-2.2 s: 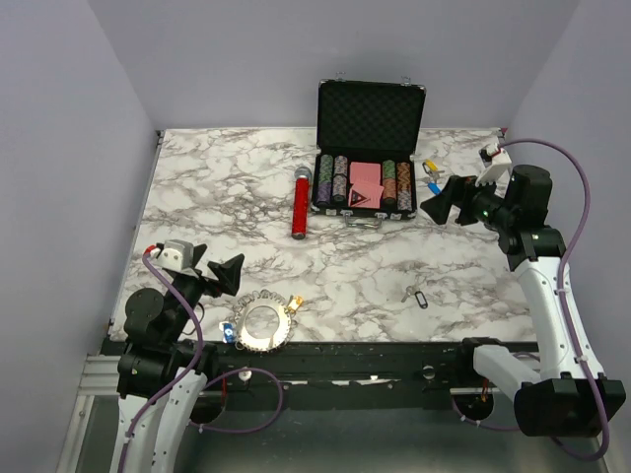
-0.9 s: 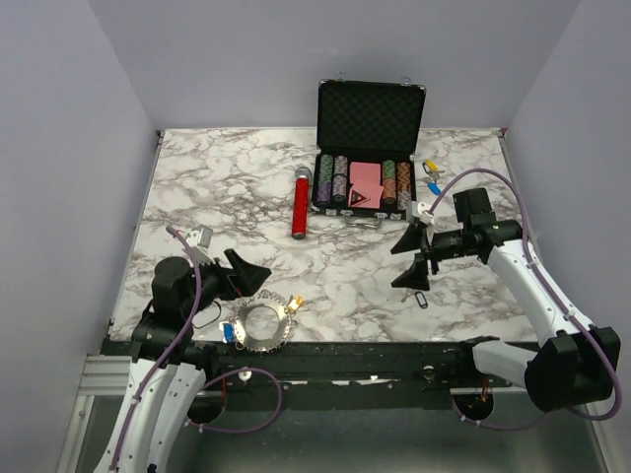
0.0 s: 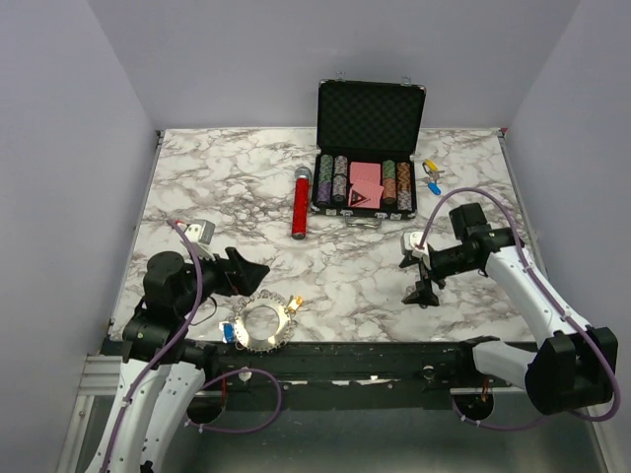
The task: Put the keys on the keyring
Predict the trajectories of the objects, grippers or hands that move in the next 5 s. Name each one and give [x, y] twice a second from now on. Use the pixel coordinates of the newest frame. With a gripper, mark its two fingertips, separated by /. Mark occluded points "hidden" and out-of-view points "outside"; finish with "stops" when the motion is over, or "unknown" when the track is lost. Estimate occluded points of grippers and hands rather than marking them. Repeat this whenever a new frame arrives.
key with black tag: [416, 298] [416, 298] [416, 298] [416, 298] [416, 298] [408, 292] [393, 300] [386, 312] [387, 318] stops
robot's left gripper: [242, 262]/[268, 266] [238, 256]/[266, 264] [237, 254]/[265, 262] [236, 253]/[264, 261] [236, 252]/[264, 260] [237, 251]/[265, 260] [276, 265]/[291, 283] [329, 299]/[336, 323] [362, 303]/[365, 319] [379, 314]/[381, 327] [383, 311]/[384, 318]
robot's right gripper: [404, 300]/[401, 267] [419, 296]/[416, 276] [415, 289]/[415, 277] [416, 291]/[417, 283] [417, 290]/[417, 290] [410, 283]/[410, 283] [393, 294]/[393, 294] [387, 301]/[387, 301] [389, 313]/[389, 313] stops

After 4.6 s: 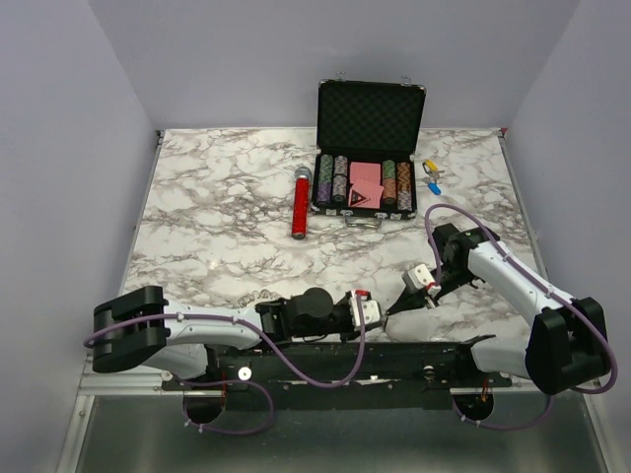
key with black tag: [386, 319] [386, 318] [388, 319] [388, 318] [388, 317] [385, 317] [382, 316] hidden hidden [364, 321] [374, 307]
robot's left gripper: [380, 312]/[382, 324] [383, 311]/[385, 318] [385, 312]/[386, 317] [385, 313]/[386, 316] [385, 312]/[386, 313] [386, 313]/[386, 313] [375, 316]/[375, 316] [374, 319]/[374, 319] [369, 319]/[369, 319] [366, 317]/[366, 317] [375, 302]/[375, 302]
robot's right gripper: [388, 313]/[388, 313] [387, 312]/[387, 312] [387, 312]/[387, 312] [387, 312]/[387, 312] [387, 312]/[387, 312] [387, 312]/[387, 312] [389, 311]/[384, 300] [388, 310]/[383, 298] [386, 314]/[380, 303] stops

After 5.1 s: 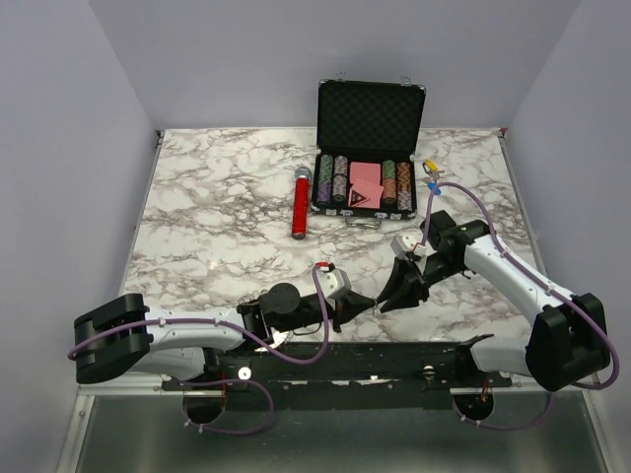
key with black tag: [375, 306] [375, 306] [375, 306] [375, 306] [375, 306] [374, 304] [374, 300] stops
robot's left gripper: [375, 302]/[375, 302] [375, 302]/[375, 302] [375, 303]/[375, 303] [375, 303]/[375, 303] [375, 304]/[375, 304] [371, 298]/[376, 308] [359, 290]/[368, 308] [325, 277]/[344, 303] [328, 283]/[345, 312] [363, 286]/[371, 302] [373, 289]/[378, 301]
robot's right gripper: [380, 309]/[376, 302] [379, 305]/[376, 299] [378, 303]/[376, 301] [377, 301]/[377, 301] [377, 302]/[377, 302] [377, 300]/[377, 300] [377, 298]/[377, 298] [380, 296]/[380, 296] stops

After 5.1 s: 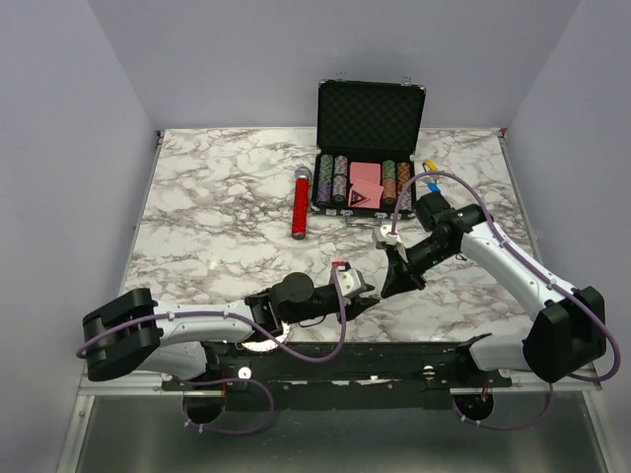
key with black tag: [378, 297] [380, 296] [380, 295] [366, 305] [365, 289] [365, 280] [366, 280] [366, 279] [367, 279] [377, 279] [395, 282]
robot's left gripper: [376, 289]/[380, 300] [380, 293]/[381, 296] [382, 293]/[382, 293] [368, 296]/[368, 296] [358, 282]/[358, 282] [363, 272]/[363, 272] [363, 271]/[363, 271] [365, 269]/[365, 269] [366, 268]/[366, 268] [331, 262]/[346, 287] [345, 283]/[356, 308]
robot's right gripper: [382, 295]/[382, 295] [382, 295]/[382, 295] [382, 296]/[382, 296] [383, 301]/[378, 287] [375, 286]/[369, 270] [370, 272]/[367, 262] [369, 273]/[366, 266] [368, 274]/[366, 268] [367, 272]/[367, 272] [384, 276]/[384, 276] [398, 280]/[398, 280]

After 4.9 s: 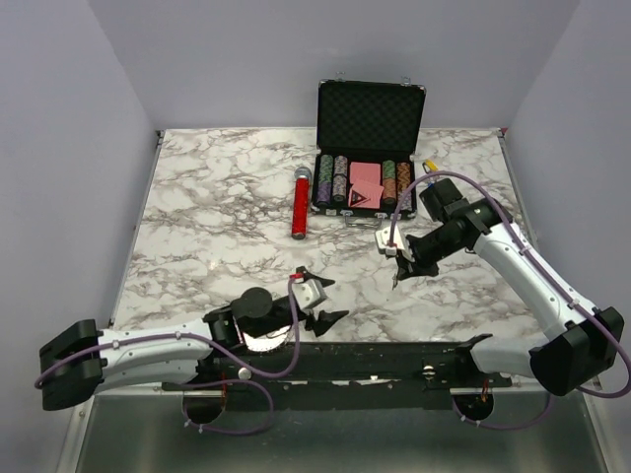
key with black tag: [395, 281] [391, 289] [388, 291] [386, 293] [386, 293] [386, 292] [379, 294] [362, 288] stops
robot's left gripper: [336, 283]/[349, 310] [369, 276]/[377, 296] [382, 278]/[386, 288] [386, 283]/[389, 290] [389, 286]/[389, 286] [388, 286]/[388, 287] [384, 288]/[384, 288] [360, 281]/[360, 281] [354, 278]/[354, 278] [358, 281]/[358, 281] [360, 279]/[360, 279]
robot's right gripper: [398, 278]/[398, 278] [394, 283]/[394, 283] [391, 286]/[391, 286] [389, 287]/[389, 287] [389, 287]/[389, 287] [389, 287]/[389, 287] [388, 291]/[386, 285] [382, 288]/[377, 272] [372, 279]/[366, 265] [366, 277]/[363, 271] [364, 278]/[362, 273]

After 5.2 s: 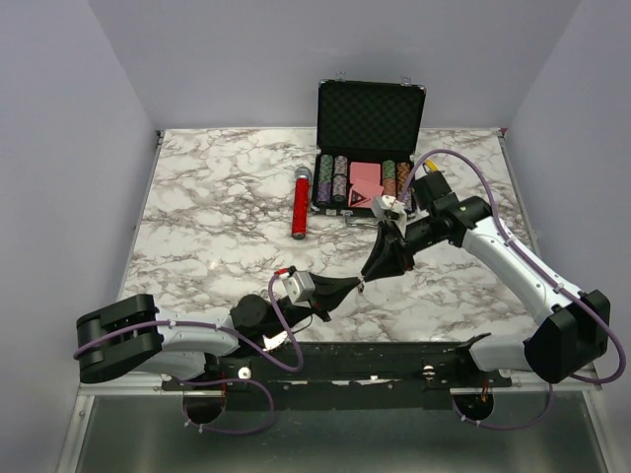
key with black tag: [361, 286] [361, 286] [363, 286] [383, 285] [387, 290] [385, 292] [383, 292] [382, 293] [382, 294] [362, 288] [362, 288]
robot's left gripper: [360, 279]/[360, 279] [360, 279]/[360, 279] [354, 273]/[361, 284] [329, 274]/[343, 300] [369, 277]/[376, 292] [380, 285]/[384, 296] [384, 285]/[386, 293] [384, 287]/[385, 291] [381, 285]/[381, 285] [362, 282]/[362, 282] [363, 281]/[363, 281]
robot's right gripper: [364, 278]/[361, 273] [362, 280]/[361, 277] [365, 280]/[365, 280] [390, 281]/[390, 281] [390, 285]/[390, 285] [388, 285]/[388, 285] [386, 286]/[386, 286] [385, 287]/[385, 287] [385, 291]/[383, 284] [378, 287]/[374, 276] [370, 287]/[365, 278]

